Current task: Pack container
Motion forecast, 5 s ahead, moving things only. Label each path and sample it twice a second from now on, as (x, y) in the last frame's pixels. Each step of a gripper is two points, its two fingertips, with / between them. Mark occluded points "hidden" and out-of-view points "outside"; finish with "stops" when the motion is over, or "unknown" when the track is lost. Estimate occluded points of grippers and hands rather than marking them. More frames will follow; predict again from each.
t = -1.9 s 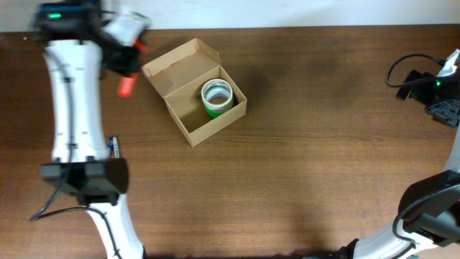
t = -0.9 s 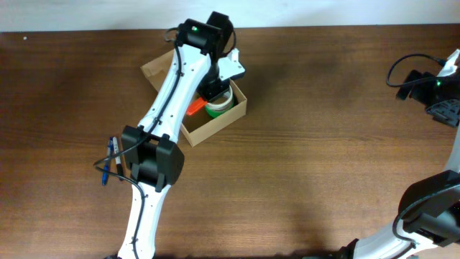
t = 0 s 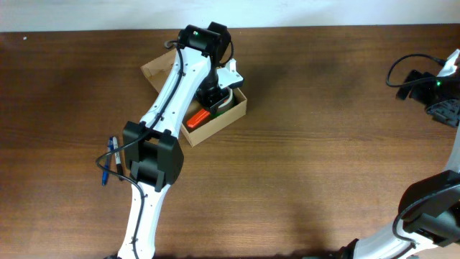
robot's left gripper: (210, 106)/(214, 110) (211, 116)/(215, 120) (212, 113)/(216, 118) (211, 112)/(217, 119) (177, 86)/(192, 98) (82, 130)/(105, 130) (93, 163)/(113, 163) (99, 164)/(117, 163) (100, 161)/(118, 161) (97, 154)/(115, 153) (88, 153)/(107, 153)

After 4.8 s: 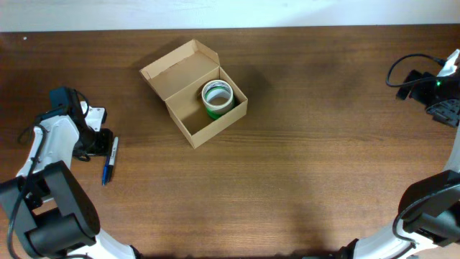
blue pen: (107, 161) (107, 161) (107, 161) (107, 161) (103, 160) (75, 112) (145, 66) (206, 85) (212, 97) (217, 109) (221, 119)
grey marker with black cap: (113, 159) (113, 159) (113, 159) (144, 158) (155, 157) (155, 157) (155, 157) hidden hidden hidden hidden
robot's left gripper: (92, 152)/(111, 151) (86, 155)/(105, 154) (92, 159)/(110, 157) (98, 161)/(112, 159) (105, 159)/(105, 159) (77, 101)/(77, 101) (154, 54)/(154, 54) (211, 79)/(211, 80) (211, 97)/(211, 97) (216, 109)/(217, 109) (229, 116)/(229, 117)

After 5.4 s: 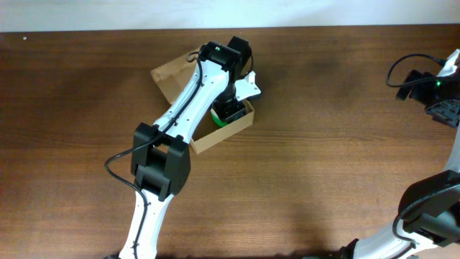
grey marker with black cap: hidden hidden hidden hidden (155, 157) (153, 154) (152, 151) (171, 135) (189, 119) (200, 114) (209, 114)
robot's left gripper: (224, 113)/(230, 121) (209, 104)/(217, 114) (107, 112)/(130, 118) (146, 146)/(153, 144) (152, 155)/(160, 152) (155, 154)/(158, 154) (151, 150)/(152, 149) (128, 77)/(128, 77) (190, 103)/(191, 103) (207, 107)/(207, 107) (209, 111)/(209, 111)

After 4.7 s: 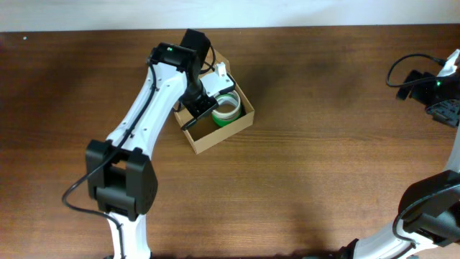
orange utility knife: hidden hidden hidden hidden (219, 135) (219, 135) (219, 135) (219, 135) (219, 135) (215, 132) (211, 129)
grey marker with black cap: (203, 114) (213, 114) (220, 121) (222, 124) hidden hidden hidden hidden hidden hidden hidden
cardboard box with hinged lid: (203, 99) (203, 99) (203, 99) (204, 100) (205, 102) (206, 103) (206, 103) (206, 103) (206, 103) (210, 100) (214, 96)
robot's left gripper: (206, 112)/(207, 112) (217, 111)/(218, 111) (222, 117)/(222, 117) (227, 120)/(229, 123) (220, 112)/(230, 127) (218, 74)/(220, 76) (155, 79)/(158, 79) (133, 104)/(133, 104) (159, 106)/(159, 106) (168, 88)/(168, 88) (178, 77)/(178, 77)
robot's right gripper: (398, 97)/(433, 117) (398, 97)/(433, 117) (398, 97)/(433, 117) (398, 97)/(433, 117) (398, 97)/(433, 117) (408, 88)/(444, 106) (381, 83)/(393, 90) (312, 91)/(312, 91) (311, 94)/(311, 94) (311, 92)/(311, 92) (307, 89)/(307, 89)

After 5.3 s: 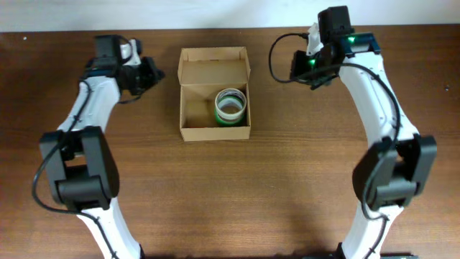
orange utility knife: (210, 128) (210, 128) (210, 128) (210, 128) (210, 127) (210, 128) (212, 134) (211, 137) (210, 137) (215, 140) (216, 140)
green tape roll: (231, 112) (231, 112) (231, 112) (231, 112) (231, 112) (231, 112) (231, 116) (229, 119) (227, 119) (231, 122) (232, 122)
robot's left gripper: (162, 73)/(162, 73) (167, 67)/(167, 67) (181, 75)/(181, 75) (183, 76)/(183, 76) (188, 73)/(188, 73) (186, 50)/(186, 50) (198, 47)/(198, 47) (200, 47)/(200, 47) (194, 47)/(194, 47) (193, 49)/(193, 49) (192, 54)/(192, 54)
robot's right gripper: (290, 76)/(290, 76) (269, 79)/(269, 79) (264, 76)/(264, 76) (256, 86)/(256, 86) (245, 79)/(245, 79) (243, 74)/(243, 74) (243, 56)/(243, 56) (239, 46)/(239, 46) stops

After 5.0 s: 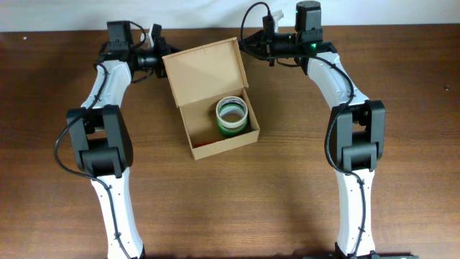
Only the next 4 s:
cardboard box with hinged lid: (211, 99) (211, 103) (213, 108) (218, 117) (219, 121) (221, 124) stops
robot's left gripper: (192, 54)/(192, 54) (203, 58)/(203, 58) (208, 65)/(208, 65) (218, 82)/(218, 82) (221, 102)/(221, 102) (233, 118)/(233, 118) (235, 119)/(235, 119) (231, 113)/(231, 113) (231, 113)/(231, 113)
robot's right gripper: (236, 46)/(236, 46) (225, 51)/(225, 51) (220, 55)/(220, 55) (227, 46)/(227, 46) (259, 22)/(259, 22) outside outside outside outside

